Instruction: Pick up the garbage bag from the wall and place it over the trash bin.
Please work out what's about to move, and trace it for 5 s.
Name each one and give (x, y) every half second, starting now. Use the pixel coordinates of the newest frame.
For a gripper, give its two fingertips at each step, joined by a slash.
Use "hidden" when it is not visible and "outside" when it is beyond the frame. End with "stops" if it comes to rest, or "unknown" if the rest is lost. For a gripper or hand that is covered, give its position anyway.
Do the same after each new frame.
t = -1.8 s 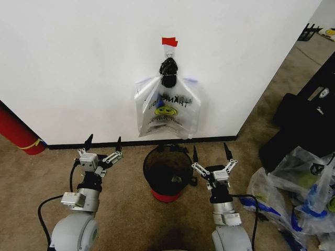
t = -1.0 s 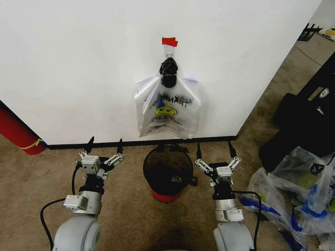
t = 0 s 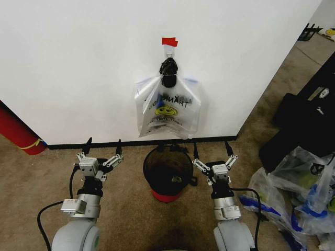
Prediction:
robot's left gripper: (92, 138)/(119, 140) (94, 139)/(120, 140) (98, 141)/(123, 143) (103, 144)/(128, 147) stops
robot's right gripper: (223, 141)/(197, 145) (222, 141)/(196, 145) (219, 134)/(195, 137) (198, 106)/(178, 106) (180, 93)/(165, 88) (174, 87)/(165, 84) (172, 84)/(168, 83) (174, 81)/(165, 81) (178, 80)/(165, 81) (175, 79)/(173, 79) (170, 90)/(170, 90)

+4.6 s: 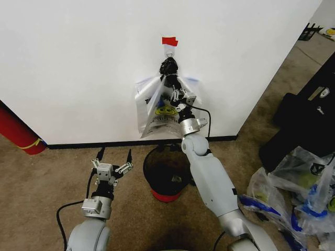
clear plastic bag with blue handles: (170, 107) (172, 110) (175, 114) (178, 117) (182, 121) (185, 125) (184, 122) (180, 116) (176, 115) stops
robot's left gripper: (105, 147)/(129, 149) (103, 146)/(127, 149) (102, 146)/(127, 148) (100, 145)/(126, 147) (98, 145)/(124, 147) (99, 145)/(125, 147) (100, 146)/(126, 148) (99, 146)/(125, 148) (99, 144)/(125, 146) (102, 146)/(127, 148) (102, 147)/(127, 149)
robot's right gripper: (174, 79)/(174, 79) (169, 97)/(169, 97) (176, 129)/(175, 129) (187, 151)/(187, 151) (190, 167)/(190, 167) (198, 175)/(198, 175) (201, 167)/(201, 167) (209, 151)/(205, 152) (216, 145)/(203, 151) (216, 132)/(196, 140) (188, 120)/(172, 135)

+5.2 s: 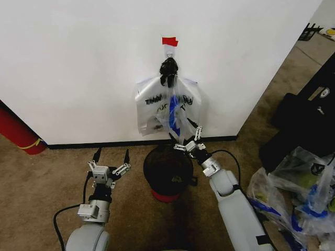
clear plastic bag with blue handles: (176, 115) (176, 114) (176, 114) (176, 114) (181, 115) (186, 115) (186, 113) (185, 114) (184, 114) (184, 114) (182, 117)
robot's left gripper: (102, 148)/(127, 149) (104, 148)/(128, 150) (103, 148)/(128, 150) (104, 147)/(129, 150) (104, 146)/(128, 148) (126, 130)/(149, 134) (157, 120)/(177, 130) (176, 119)/(192, 134) (178, 119)/(188, 130) (175, 124)/(177, 126) (169, 126)/(169, 126)
robot's right gripper: (187, 120)/(171, 134) (182, 118)/(172, 127) (180, 120)/(175, 124) (184, 120)/(184, 120) (191, 114)/(191, 114) (206, 116)/(206, 116) (215, 114)/(215, 114) (213, 118)/(213, 118) (211, 118)/(211, 118) (213, 119)/(213, 119) (214, 124)/(214, 124)

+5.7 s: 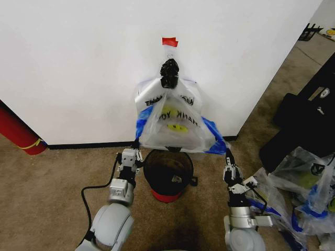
clear plastic bag with blue handles: (177, 127) (175, 136) (176, 129) (170, 139) (165, 149) (166, 154) (174, 159) (173, 165) (171, 169) (169, 173) (169, 175)
robot's left gripper: (138, 138)/(138, 138) (127, 136)/(127, 136) (127, 130)/(128, 130) (123, 134)/(123, 134) (120, 143)/(120, 143) (125, 153)/(125, 153) (140, 162)/(140, 162) (139, 168)/(139, 168) (135, 179)/(136, 179) (132, 184)/(132, 184) (133, 184)/(133, 184)
robot's right gripper: (227, 150)/(227, 150) (230, 151)/(230, 151) (237, 134)/(237, 134) (230, 132)/(230, 132) (209, 144)/(209, 144) (207, 158)/(207, 158) (216, 170)/(216, 170) (213, 177)/(213, 177) (209, 188)/(209, 189) (210, 184)/(210, 184) (210, 175)/(210, 175)

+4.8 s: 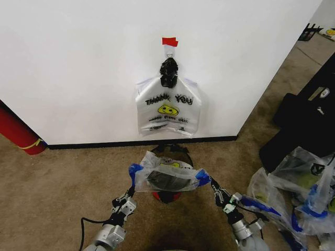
clear plastic bag with blue handles: (169, 175) (169, 176) (169, 176) (168, 176) (168, 176) (167, 176) (167, 176) (168, 177) (169, 178) (168, 171) (164, 166)
black mesh trash bin with red base: (168, 173) (168, 173) (168, 173) (168, 173) (168, 173) (168, 173) (168, 173) (168, 173) (168, 173) (163, 168) (156, 167)
robot's left gripper: (133, 186)/(133, 186) (135, 184)/(135, 184) (133, 187)/(137, 192) (139, 173)/(151, 191) (147, 151)/(162, 170) (152, 142)/(165, 157) (155, 138)/(167, 150) (163, 147)/(170, 154) (162, 151)/(163, 152) (141, 156)/(141, 156) (133, 160)/(133, 160)
robot's right gripper: (211, 179)/(211, 179) (211, 171)/(211, 171) (215, 178)/(214, 178) (223, 181)/(216, 191) (237, 149)/(217, 155) (245, 147)/(220, 154) (255, 143)/(227, 147) (256, 147)/(228, 150) (253, 148)/(225, 151) (245, 146)/(219, 150) (243, 149)/(217, 154)

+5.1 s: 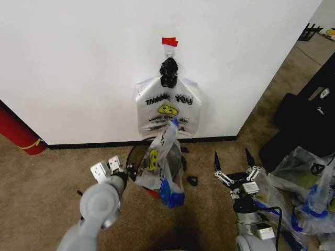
clear plastic bag with blue handles: (163, 165) (164, 176) (165, 177) (163, 177) (164, 177) (164, 177) (163, 176) (162, 174) (160, 173) (158, 171) (157, 169)
black mesh trash bin with red base: (155, 167) (154, 178) stops
robot's left gripper: (133, 164)/(133, 164) (133, 177)/(133, 177) (128, 171)/(136, 167) (159, 158)/(181, 163) (163, 164)/(180, 172) (162, 167)/(169, 170) (155, 174)/(155, 174) (146, 172)/(147, 172) (144, 169)/(144, 169) (135, 164)/(135, 164) (131, 166)/(131, 166)
robot's right gripper: (244, 150)/(217, 154) (241, 151)/(215, 156) (240, 153)/(215, 157) (236, 152)/(211, 157) (234, 154)/(209, 159) (232, 154)/(207, 160) (229, 157)/(205, 162) (212, 158)/(191, 166) (199, 157)/(182, 165) (186, 159)/(171, 169) (179, 157)/(164, 165)

